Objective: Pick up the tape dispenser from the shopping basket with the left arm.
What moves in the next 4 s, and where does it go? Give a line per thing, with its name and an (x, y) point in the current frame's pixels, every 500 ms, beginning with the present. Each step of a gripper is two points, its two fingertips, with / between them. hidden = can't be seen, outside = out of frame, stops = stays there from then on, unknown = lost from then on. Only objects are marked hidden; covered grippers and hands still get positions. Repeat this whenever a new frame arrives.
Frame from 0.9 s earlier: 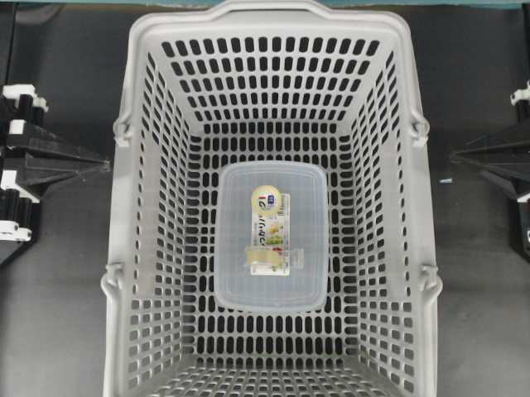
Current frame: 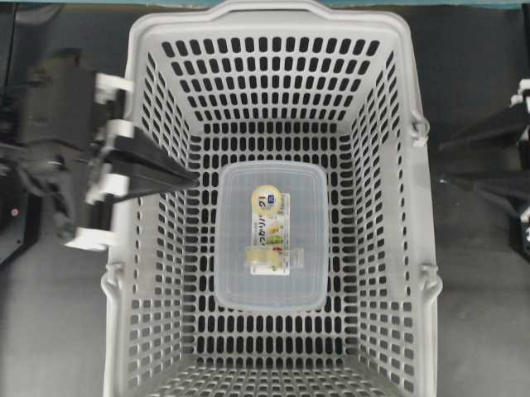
clear tape dispenser with yellowish tape: (274, 258) (274, 258) (274, 258) (274, 258) (277, 249) (282, 234) (288, 230) stops
left gripper: (199, 177)/(199, 182) (256, 191)/(252, 248) (268, 223)/(264, 277) (266, 238)/(263, 271) (268, 235)/(265, 259) (274, 218)/(271, 247) (279, 216)/(278, 245) stops
right gripper: (439, 146)/(441, 178) (441, 137)/(441, 181) (441, 136)/(441, 181) (442, 136)/(441, 181) (443, 135)/(441, 181) (446, 134)/(441, 181) (451, 132)/(441, 180) stops

